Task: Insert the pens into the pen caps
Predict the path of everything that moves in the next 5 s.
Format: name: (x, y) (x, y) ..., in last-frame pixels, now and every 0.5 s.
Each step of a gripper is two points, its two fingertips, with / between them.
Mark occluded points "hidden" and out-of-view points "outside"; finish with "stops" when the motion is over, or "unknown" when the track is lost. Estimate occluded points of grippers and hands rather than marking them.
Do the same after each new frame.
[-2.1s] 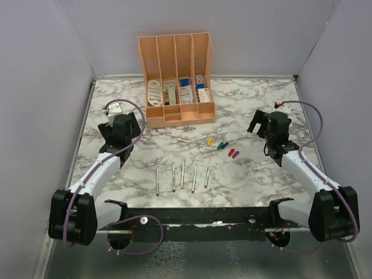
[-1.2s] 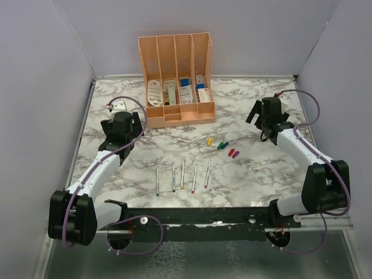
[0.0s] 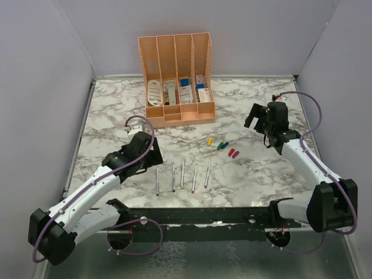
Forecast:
robot's left gripper: (141, 161)/(160, 157) (142, 176)/(161, 172) (147, 182)/(161, 181) (148, 182)/(161, 184) (152, 180)/(162, 181) (156, 182)/(163, 182) (154, 186)/(161, 186) (155, 186)/(162, 186) stops
robot's right gripper: (247, 120)/(267, 126) (248, 119)/(264, 124) (250, 119)/(258, 122) stops

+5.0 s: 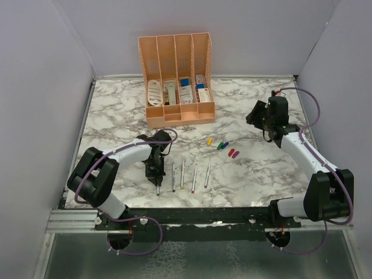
white pen with green tip: (158, 181) (158, 181) (158, 181) (158, 181) (158, 181) (158, 181) (161, 157) (166, 141) stops
robot's left gripper: (158, 185)/(159, 185) (157, 185)/(159, 185) (157, 185)/(159, 185) (155, 184)/(160, 184) (158, 180)/(160, 180) (158, 178)/(160, 178) (162, 153)/(163, 153) (165, 138)/(166, 139) stops
robot's right gripper: (248, 117)/(257, 121) (247, 118)/(256, 121) (246, 118)/(256, 121) (245, 118)/(255, 121) (245, 118)/(254, 121) (245, 118)/(254, 121) (239, 125)/(247, 127) (222, 141)/(229, 142) (220, 141)/(226, 142) (216, 139)/(224, 140) (217, 140)/(225, 141)

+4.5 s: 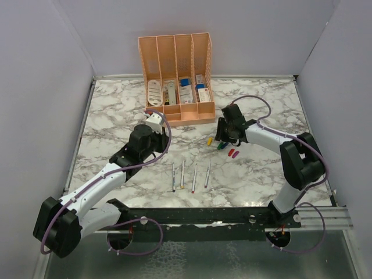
white pen with green tip: (167, 139) (167, 140) (167, 141) (168, 141) (168, 142) (170, 142) (175, 141) (187, 141) (196, 139) (201, 135) (201, 134)
green pen cap: (220, 145) (220, 145) (220, 145) (220, 145) (220, 145) (219, 144) (218, 135) (214, 106) (208, 107) (205, 109) (203, 110)
robot's left gripper: (168, 137)/(169, 138) (168, 138)/(169, 138) (167, 139)/(169, 140) (168, 139)/(170, 140) (169, 140)/(171, 141) (171, 140)/(173, 141) (174, 140)/(175, 140) (189, 141)/(190, 141) (198, 137)/(199, 138) (202, 133)/(203, 134) (202, 132)/(203, 132)
robot's right gripper: (216, 139)/(224, 140) (217, 139)/(225, 141) (217, 141)/(225, 143) (214, 145)/(222, 146) (215, 145)/(222, 146) (218, 144)/(219, 144) (218, 136)/(219, 136) (215, 105)/(216, 105) (206, 107)/(207, 107) (204, 108)/(205, 107) (202, 110)/(202, 110)

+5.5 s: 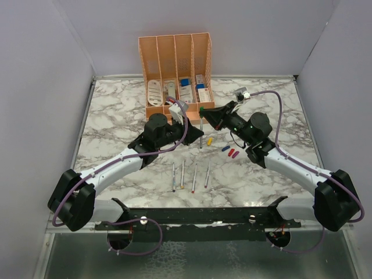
white pen with green tip: (201, 133) (201, 133) (201, 133) (201, 133) (201, 133) (201, 133) (201, 132) (200, 130) (198, 129) (197, 127) (194, 126)
green pen cap: (202, 111) (201, 111) (203, 107) (203, 107) (202, 108) (202, 110) (201, 111) (200, 112) (198, 114) (195, 113) (192, 113)
robot's left gripper: (202, 131)/(203, 132) (202, 131)/(203, 132) (203, 132)/(204, 132) (203, 132)/(204, 132) (203, 132)/(204, 132) (203, 132)/(204, 132) (202, 131)/(203, 132) (201, 128)/(202, 129) (198, 126)/(199, 127) (196, 124)/(197, 125) (193, 123)/(195, 124)
robot's right gripper: (201, 111)/(202, 111) (200, 112)/(201, 111) (203, 105)/(204, 104) (203, 106)/(204, 106) (202, 108)/(203, 107) (202, 109)/(203, 108) (201, 110)/(202, 110) (200, 112)/(201, 112) (197, 115)/(198, 115) (195, 114)/(196, 114) (192, 114)/(192, 114)

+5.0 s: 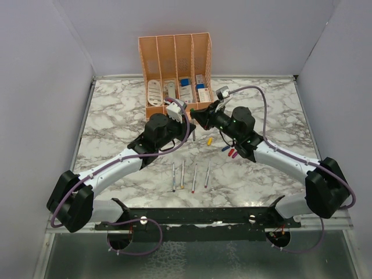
white pen with green tip: (194, 126) (189, 124) (177, 134) (164, 144) (158, 147) (158, 142) (158, 142) (158, 142) hidden (158, 142) (158, 142)
green pen cap: (192, 113) (187, 111) (177, 120) (165, 130) hidden hidden hidden hidden hidden (158, 132) (158, 132)
robot's left gripper: (193, 123)/(194, 124) (189, 122)/(190, 123) (182, 139)/(183, 139) (162, 142)/(163, 142) (158, 145)/(159, 145) (157, 141)/(160, 141) (154, 140)/(162, 140) (157, 144)/(164, 143) (165, 166)/(175, 167) (166, 175)/(176, 175) (166, 178)/(176, 179)
robot's right gripper: (191, 114)/(192, 114) (186, 112)/(188, 111) (183, 114)/(188, 111) (192, 107)/(198, 105) (200, 111)/(206, 110) (200, 114)/(207, 112) (198, 116)/(210, 113) (209, 112)/(223, 113) (217, 120)/(230, 121) stops

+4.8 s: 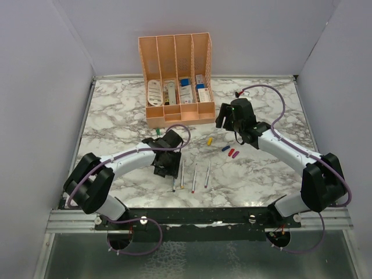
white pen with blue tip: (173, 177) (173, 177) (171, 177) (170, 177) (170, 177) (170, 177) (170, 177) (171, 177) (172, 157) hidden hidden
robot's left gripper: (166, 177)/(177, 178) (165, 178)/(175, 179) (165, 175)/(173, 177) (168, 176)/(173, 177) (167, 179)/(173, 181) (168, 179)/(173, 180) (171, 181)/(171, 181) (171, 180)/(171, 180) (172, 160)/(172, 160) (171, 142)/(172, 142) (172, 137)/(173, 137)
robot's right gripper: (217, 120)/(230, 122) (217, 120)/(230, 122) (217, 119)/(231, 121) (217, 118)/(231, 120) (217, 118)/(231, 120) (217, 119)/(230, 121) (216, 119)/(230, 121) (217, 121)/(230, 122) (220, 134)/(231, 136) (217, 145)/(227, 147) (213, 144)/(224, 148)

